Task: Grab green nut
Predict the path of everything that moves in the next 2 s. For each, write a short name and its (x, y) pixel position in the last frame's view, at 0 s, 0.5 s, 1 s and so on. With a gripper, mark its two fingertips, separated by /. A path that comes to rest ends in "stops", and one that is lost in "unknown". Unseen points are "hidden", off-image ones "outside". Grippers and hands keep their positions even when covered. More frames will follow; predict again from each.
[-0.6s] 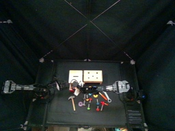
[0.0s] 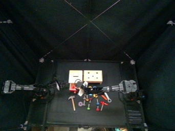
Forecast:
robot's right gripper: (76, 92)/(79, 87) (83, 93)/(86, 89) (84, 92)/(87, 87) stops

